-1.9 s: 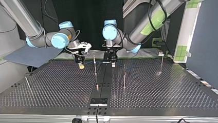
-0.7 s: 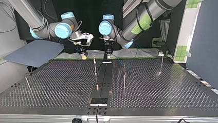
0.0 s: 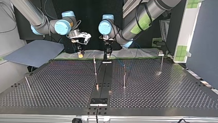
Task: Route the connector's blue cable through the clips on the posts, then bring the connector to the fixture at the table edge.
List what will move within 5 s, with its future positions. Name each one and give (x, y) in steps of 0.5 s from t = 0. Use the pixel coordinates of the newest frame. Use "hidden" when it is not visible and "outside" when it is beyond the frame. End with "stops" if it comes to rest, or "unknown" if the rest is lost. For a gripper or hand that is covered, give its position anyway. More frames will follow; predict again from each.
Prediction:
blue cable: (121, 59) (120, 59) (119, 59) (119, 59) (118, 60) (117, 60) (117, 60) (116, 61) stops
small dark connector: (82, 56) (82, 54) (78, 56) (77, 56) (74, 57) (72, 58) (71, 58) (70, 59) (69, 59) (69, 59) (68, 60)
robot's left gripper: (108, 57) (108, 57) (109, 55) (109, 56) (109, 56) (107, 57) (107, 58) (107, 60) (107, 61) (107, 61) (106, 63)
robot's right gripper: (82, 55) (81, 53) (78, 55) (76, 56) (75, 56) (72, 57) (71, 57) (71, 58) (70, 59) stops

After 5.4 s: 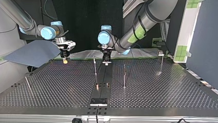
small dark connector: (67, 61) (67, 63) (67, 64) (65, 66) (66, 67) (67, 67) (68, 67) (69, 66) stops
robot's left gripper: (107, 65) (107, 65) (107, 68) (107, 70) (107, 72) (107, 72) (106, 72) (106, 71) (108, 68) (105, 65) (103, 59)
robot's right gripper: (67, 61) (68, 62) (67, 64) (66, 65) (67, 66) (67, 67) (68, 66) (69, 66) (69, 66) stops

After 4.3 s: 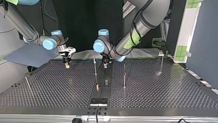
small dark connector: (69, 66) (70, 66) (70, 65) (71, 65) (72, 65) stops
robot's left gripper: (107, 66) (104, 63) (103, 54) (100, 55) (98, 54) (98, 54) (95, 53) (97, 47) (94, 39) (102, 41) (107, 37)
robot's right gripper: (69, 65) (70, 65) (71, 65) (71, 64) (72, 64) stops

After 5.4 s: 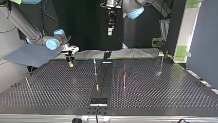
blue cable: (117, 63) (117, 63) (116, 63) (116, 63) (115, 63) (113, 63) (111, 63) (108, 63) (106, 63) (105, 63) (104, 63)
small dark connector: (73, 65) (72, 65) (70, 65) (69, 66) (68, 67) (64, 70) (56, 72) (46, 71) (36, 71) (33, 69) (30, 70)
robot's left gripper: (110, 33) (112, 31) (117, 29) (115, 31) (116, 31) (116, 31) (116, 31) (118, 30) stops
robot's right gripper: (73, 64) (72, 64) (70, 65) (70, 65) (68, 66) (65, 70) (55, 72) (44, 74) (31, 72) (34, 67) (30, 69)

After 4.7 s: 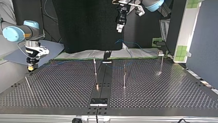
small dark connector: (33, 68) (28, 71) (25, 70) (24, 70) (28, 71) (29, 72) stops
robot's left gripper: (119, 30) (120, 31) (121, 32) stops
robot's right gripper: (33, 67) (28, 71) (24, 70) (23, 70) (27, 71) (28, 71) (28, 72) stops

